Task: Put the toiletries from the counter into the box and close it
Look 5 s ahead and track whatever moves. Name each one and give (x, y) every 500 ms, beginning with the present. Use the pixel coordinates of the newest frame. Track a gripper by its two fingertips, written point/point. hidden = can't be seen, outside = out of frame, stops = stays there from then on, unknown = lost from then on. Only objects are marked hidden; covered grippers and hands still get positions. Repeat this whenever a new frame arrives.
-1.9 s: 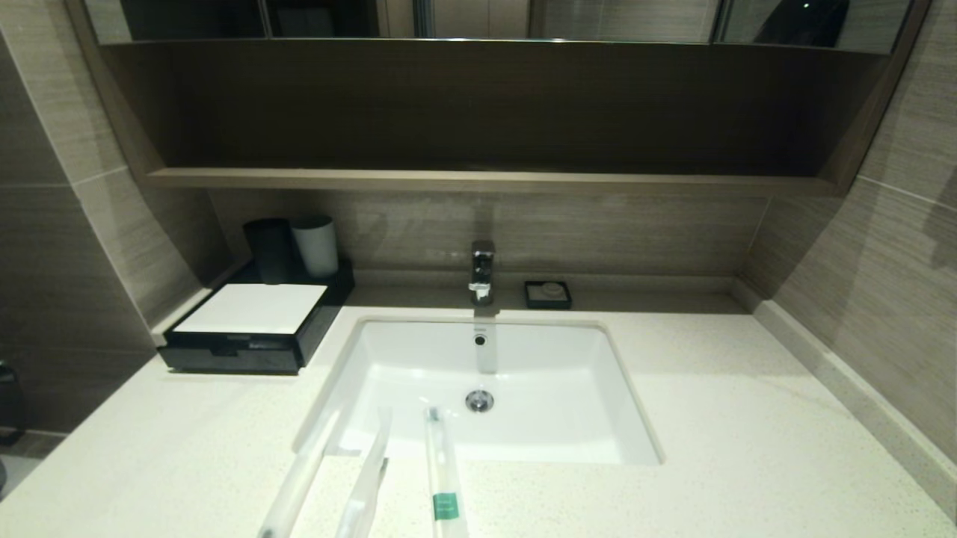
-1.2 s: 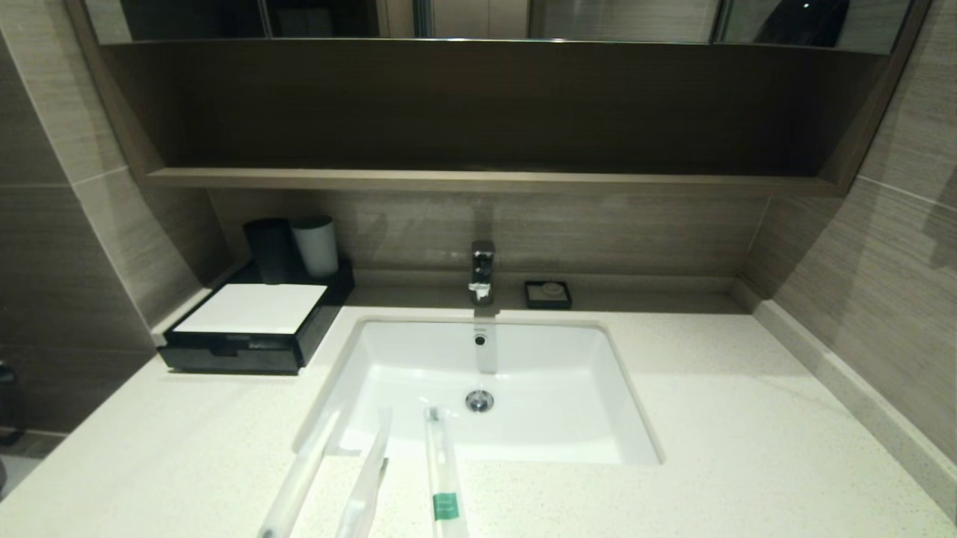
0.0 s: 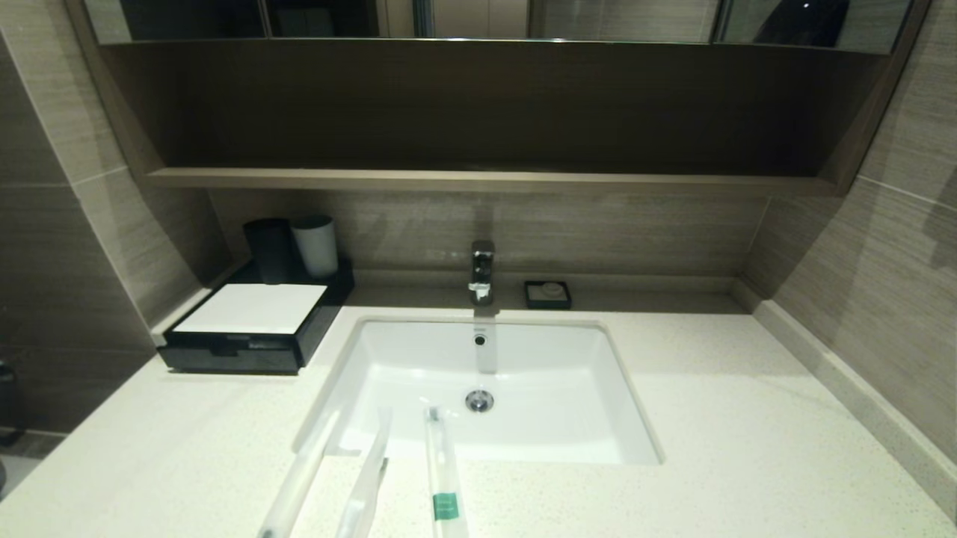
robot's left gripper: outside outside outside outside (67, 365)/(71, 365) (115, 338)/(117, 337) (171, 331)/(173, 330) (196, 334)/(198, 333) (201, 348)/(203, 348) (206, 356)/(208, 355) (210, 351)/(211, 351)

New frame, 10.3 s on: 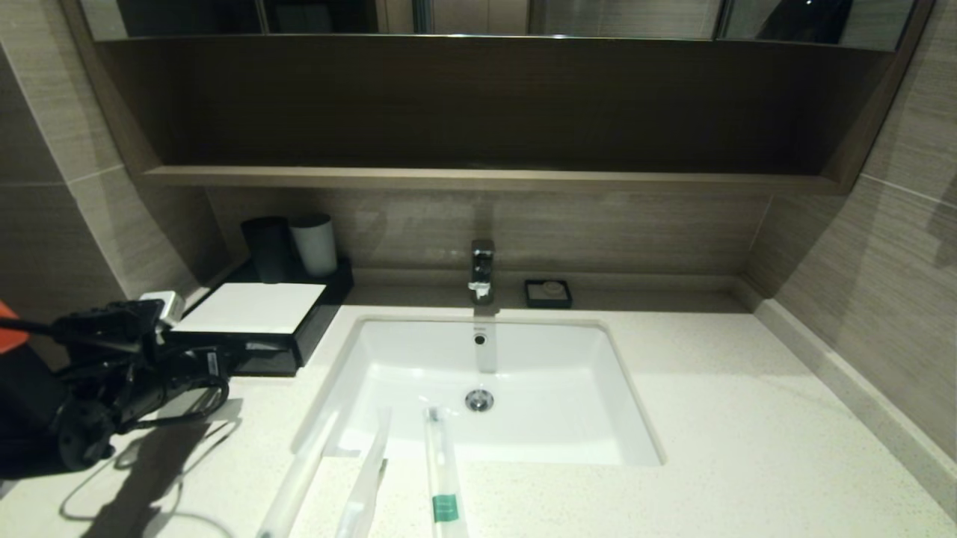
black box drawer: (235, 351) (235, 351) (235, 351) (235, 351) (235, 351) (235, 351) (233, 352) (230, 356) (227, 359) (224, 363) (219, 368)
robot's left gripper: (217, 353)/(219, 353) (218, 351)/(220, 351) (220, 349)/(222, 349) (223, 348)/(224, 348) (226, 349)/(228, 348) (228, 350)/(229, 350) (228, 355)/(229, 355) (226, 362)/(228, 362) (224, 368)/(226, 368) (224, 375)/(225, 375) (218, 384)/(220, 384)

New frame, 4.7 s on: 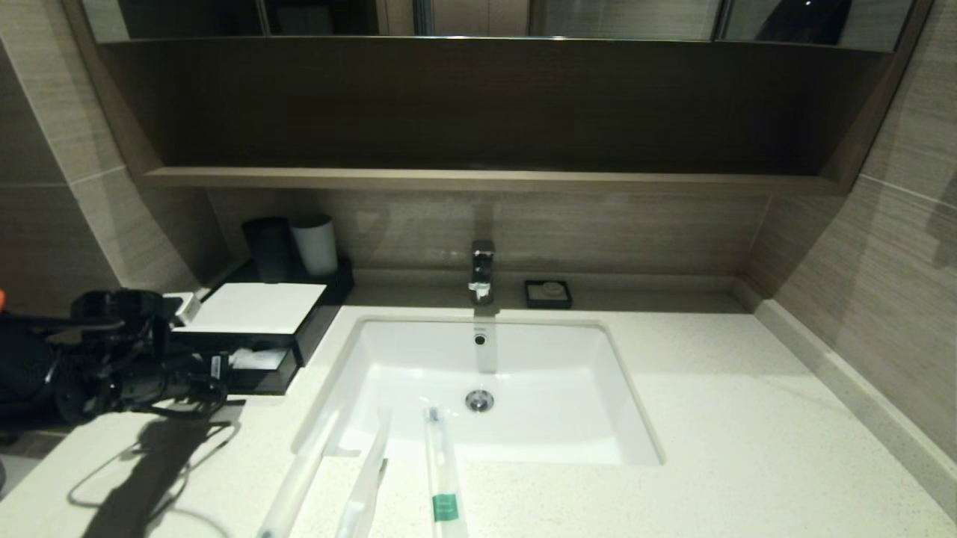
black box drawer: (223, 365) (217, 370) (213, 374) (210, 378) (206, 381) (203, 384) stops
robot's left gripper: (223, 378)/(224, 378) (218, 385)/(220, 385) (215, 390)/(216, 390) (204, 403)/(206, 403) (201, 412)/(203, 412) (199, 417)/(201, 417) (195, 420)/(197, 420) (195, 399)/(197, 399) (191, 367)/(193, 366) (190, 344)/(192, 343) (203, 359)/(205, 358)

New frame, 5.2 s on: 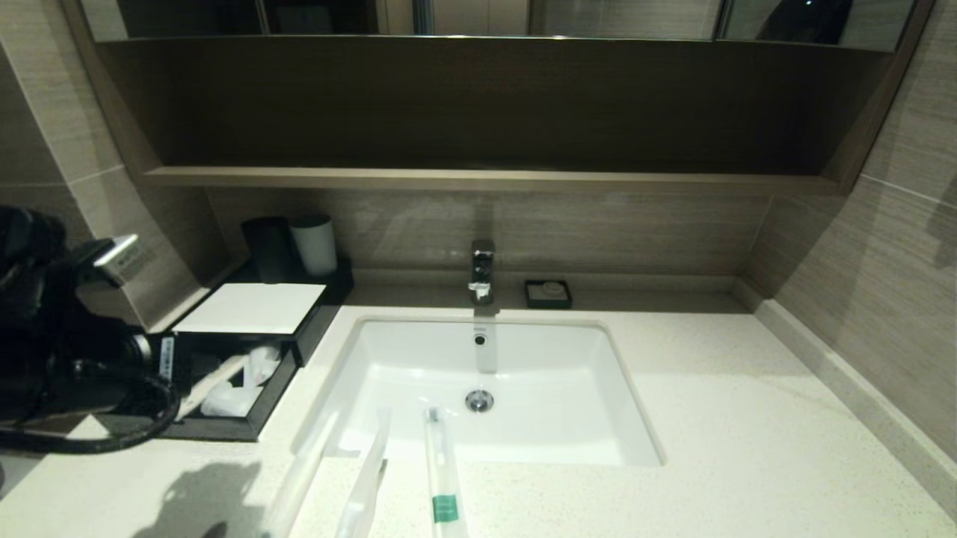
robot's left gripper: (211, 364)/(214, 364) (215, 368)/(217, 368) (219, 384)/(221, 384) (229, 456)/(231, 457) (233, 507)/(235, 507) (227, 525)/(244, 528) (208, 529)/outside (210, 534)/outside outside stops

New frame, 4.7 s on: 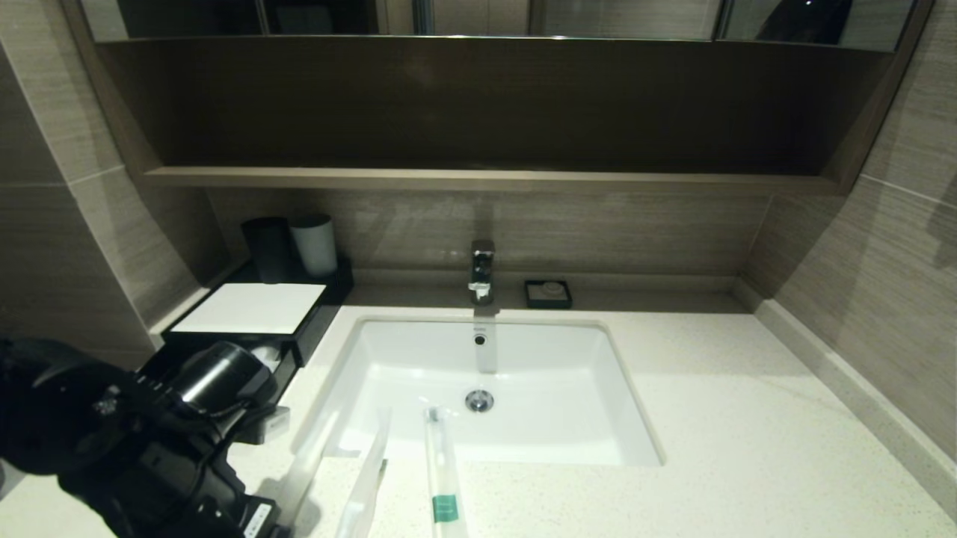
toothbrush in white wrapper: (301, 475) (301, 475) (301, 475) (301, 475) (301, 475) (301, 475) (301, 475) (304, 474) (304, 465) (290, 424) (263, 378)
robot's left gripper: outside outside outside outside outside (220, 537)/outside outside outside outside (249, 500)/(256, 501) (230, 452)/(238, 452)

